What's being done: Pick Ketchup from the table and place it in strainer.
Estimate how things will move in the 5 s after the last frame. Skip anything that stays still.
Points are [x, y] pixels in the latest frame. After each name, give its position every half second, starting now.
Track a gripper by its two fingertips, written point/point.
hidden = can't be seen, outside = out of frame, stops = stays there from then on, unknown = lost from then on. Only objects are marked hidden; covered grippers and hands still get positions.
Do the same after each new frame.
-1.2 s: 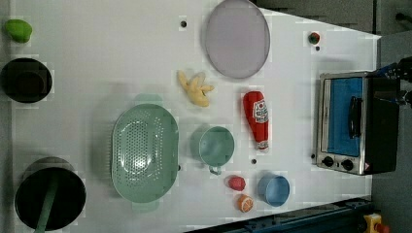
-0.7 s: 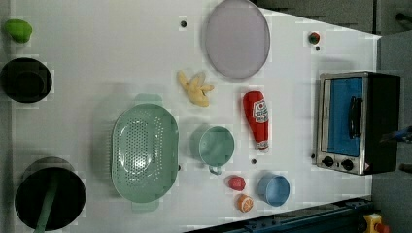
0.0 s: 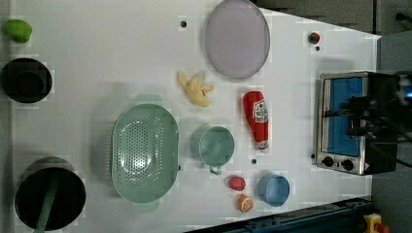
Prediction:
red ketchup bottle: [257, 118] [257, 118] [257, 118] [256, 120] [258, 121] [269, 119] [317, 116] [325, 112] [264, 130] [192, 151] [164, 151]
robot gripper: [324, 114]/[347, 133] [287, 120]/[309, 120] [267, 120]/[288, 120] [247, 122]/[267, 122] [246, 125]/[263, 125] [257, 124]/[274, 123] [300, 119]/[322, 118] [303, 114]/[331, 116] [242, 132]/[269, 135] [171, 154]/[196, 157] [144, 152]/[167, 153]

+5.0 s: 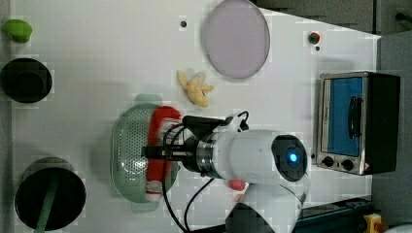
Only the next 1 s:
red ketchup bottle: [162, 151] [144, 151] [144, 151]
robot gripper: [142, 152]/[165, 153] [153, 146]/[181, 147] [209, 120]/[233, 127]

